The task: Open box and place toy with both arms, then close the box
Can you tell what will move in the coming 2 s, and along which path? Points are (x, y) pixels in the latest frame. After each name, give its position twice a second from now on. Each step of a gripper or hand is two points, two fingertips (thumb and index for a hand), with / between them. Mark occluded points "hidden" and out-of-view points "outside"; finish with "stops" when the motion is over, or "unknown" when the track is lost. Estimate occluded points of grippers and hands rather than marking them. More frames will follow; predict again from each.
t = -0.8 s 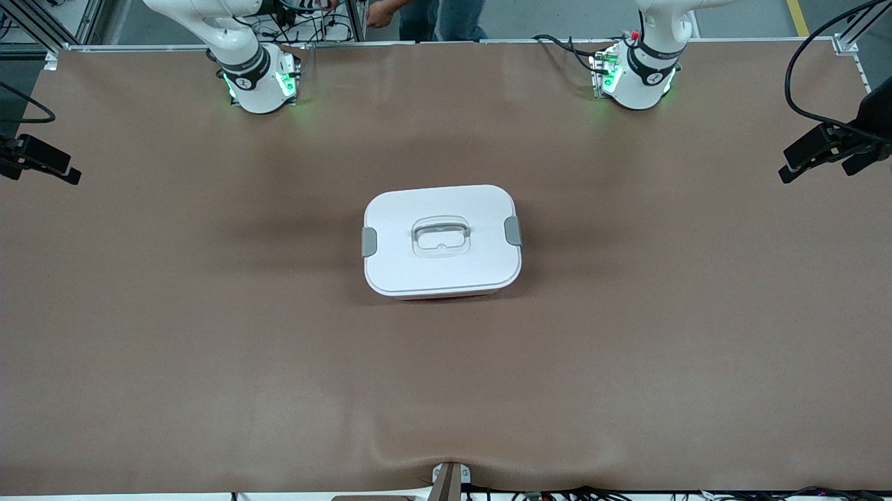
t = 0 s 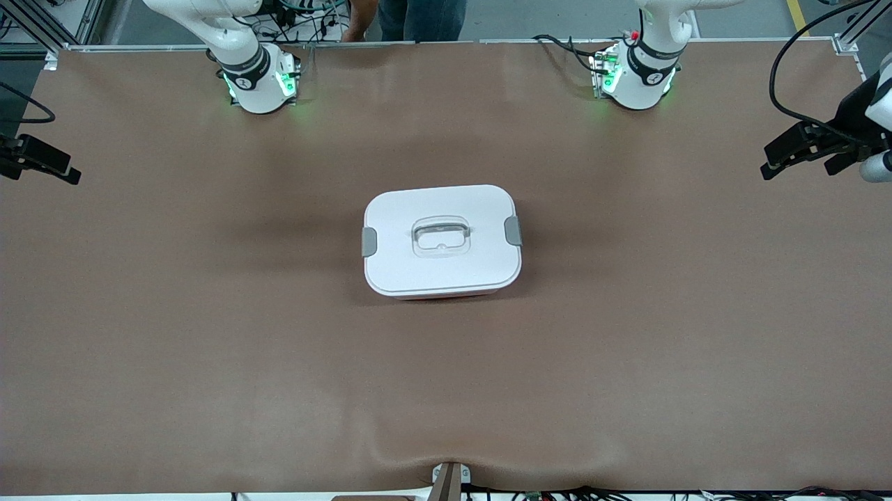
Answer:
human hand: (361, 38)/(350, 42) outside (321, 32)/(309, 39) outside (291, 25)/(283, 35)
robot's left gripper: (765, 176)/(825, 171) (773, 165)/(834, 163) (780, 158)/(842, 157) stops

